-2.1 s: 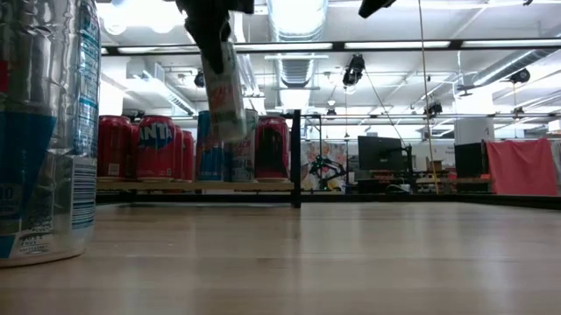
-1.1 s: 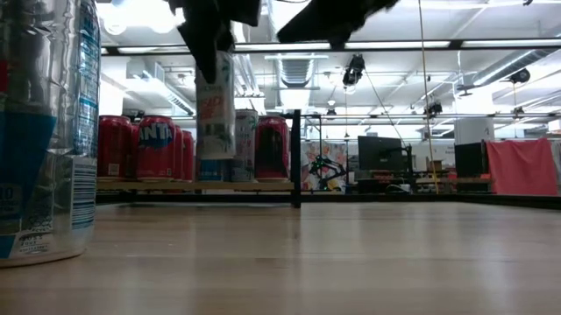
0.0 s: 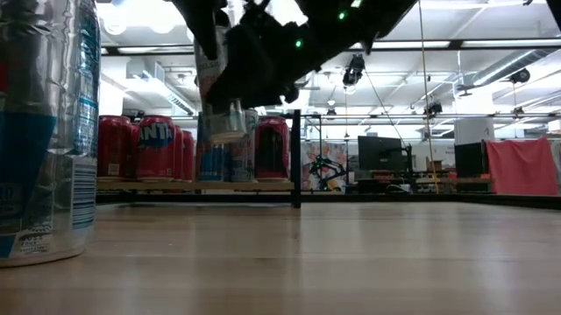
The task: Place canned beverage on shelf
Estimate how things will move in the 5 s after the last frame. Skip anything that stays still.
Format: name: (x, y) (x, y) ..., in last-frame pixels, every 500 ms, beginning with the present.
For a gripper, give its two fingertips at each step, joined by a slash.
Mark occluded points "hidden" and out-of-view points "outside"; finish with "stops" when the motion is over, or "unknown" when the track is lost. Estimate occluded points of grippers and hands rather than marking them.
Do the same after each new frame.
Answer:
white Celsius Peach Vibe can: (220, 85) (240, 87) (259, 89) (269, 57) (270, 56) (270, 56) (271, 55) (271, 55) (265, 61) (251, 77) (238, 94)
robot's left gripper: (218, 67)/(211, 58) (222, 67)/(213, 56) (222, 47)/(214, 33) (256, 24)/(259, 3) (267, 32)/(274, 11) (271, 38)/(279, 19) (269, 44)/(279, 23) (276, 46)/(287, 31) (260, 47)/(271, 36) (231, 74)/(242, 65) (234, 85)/(246, 76)
robot's right gripper: (208, 102)/(231, 109) (209, 108)/(223, 111) (251, 111)/(260, 113) (253, 75)/(264, 82) (255, 76)/(267, 82) (255, 78)/(267, 84) (254, 75)/(266, 81) (254, 76)/(266, 82) (256, 70)/(274, 81) (274, 47)/(289, 62) (251, 37)/(266, 50)

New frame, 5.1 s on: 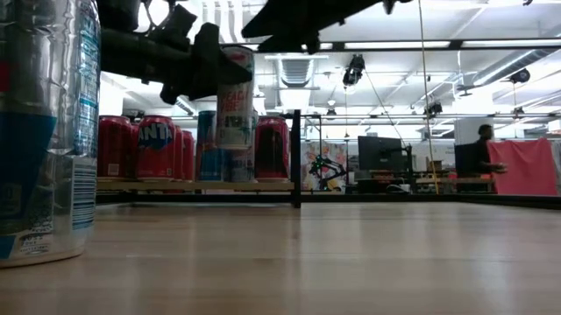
white Celsius Peach Vibe can: (235, 97) (235, 96) (238, 95) (242, 100) (238, 116) (235, 133) (234, 139) stops
robot's left gripper: (236, 84)/(248, 76) (234, 82)/(247, 74) (233, 83)/(249, 73) (219, 64)/(235, 55) (188, 27)/(202, 16) (181, 19)/(195, 7) stops
robot's right gripper: (242, 38)/(257, 51) (223, 59)/(240, 69) (225, 60)/(236, 69) (237, 59)/(248, 67) (226, 69)/(238, 76) (224, 96)/(236, 100) (224, 107)/(237, 110) (222, 106)/(240, 110) (223, 107)/(241, 110) (224, 103)/(242, 105) (229, 70)/(243, 76)

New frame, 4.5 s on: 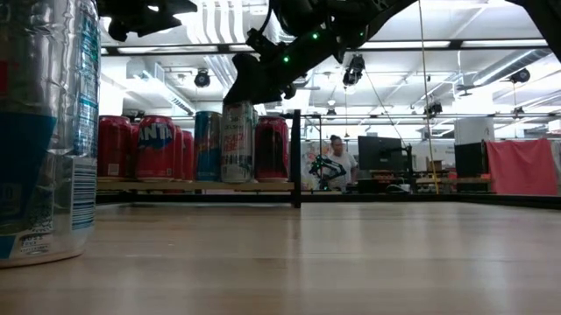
robot's left gripper: (181, 20)/(195, 8) (181, 20)/(195, 8) (181, 17)/(195, 5) (181, 18)/(196, 8) (181, 18)/(196, 8) (185, 30)/(198, 21) (186, 52)/(188, 51) (200, 86)/(200, 86) (200, 109)/(200, 109) (198, 114)/(198, 114) (186, 107)/(186, 107)
robot's right gripper: (224, 103)/(242, 105) (229, 70)/(243, 76) (227, 84)/(229, 87) (228, 108)/(228, 108) (232, 109)/(232, 109) (235, 88)/(235, 88) (267, 46)/(267, 47) (285, 51)/(285, 51) stops

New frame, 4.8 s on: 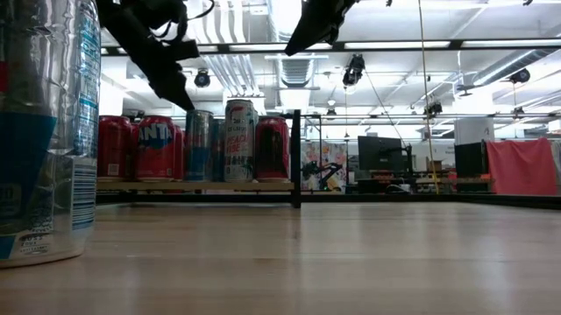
robot's left gripper: (192, 110)/(192, 110) (182, 110)/(182, 110) (187, 117)/(187, 117) (193, 119)/(193, 119) (188, 92)/(188, 92) (171, 53)/(171, 53) (86, 46)/(86, 46) outside outside outside outside
robot's right gripper: (287, 54)/(287, 54) (287, 55)/(288, 55) (288, 55)/(288, 55) (288, 55)/(288, 55) (288, 55)/(288, 56) (286, 47)/(286, 47) (285, 22)/(285, 23) stops

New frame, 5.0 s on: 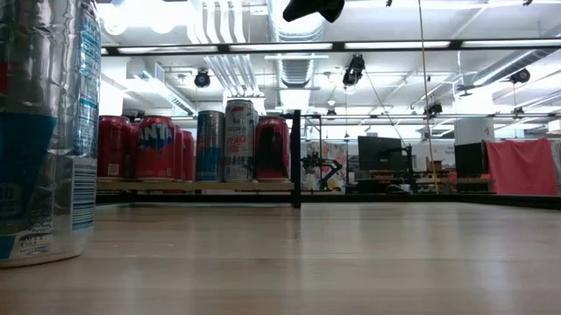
blue and silver Red Bull can: hidden hidden hidden hidden hidden (162, 38) (162, 55) (161, 85) (163, 89) (165, 93) (170, 107)
robot's left gripper: outside outside outside outside (22, 69)/(14, 59) (134, 8)/outside (147, 40)/(149, 39) (154, 60)/(154, 63) (155, 60)/(154, 63) (158, 66)/(157, 67) (169, 80)/(166, 84)
robot's right gripper: (287, 18)/(287, 18) (292, 32)/(292, 32) (293, 35)/(293, 35) stops

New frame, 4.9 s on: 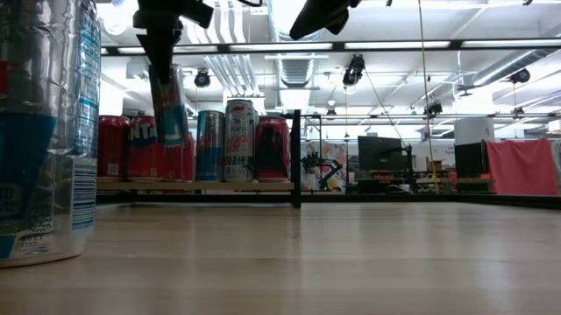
blue and silver Red Bull can: (169, 106) (172, 112) (177, 115) (178, 116) (178, 125) (177, 134) (177, 139) stops
robot's left gripper: (166, 78)/(163, 81) (169, 85)/(166, 89) (174, 88)/(172, 92) (175, 89)/(173, 93) (172, 103)/(168, 108) (176, 109)/(172, 115) (175, 110)/(172, 116) stops
robot's right gripper: (295, 37)/(295, 37) (298, 43)/(298, 44) (299, 47)/(299, 48) (302, 56)/(302, 56) (300, 54)/(300, 54) stops

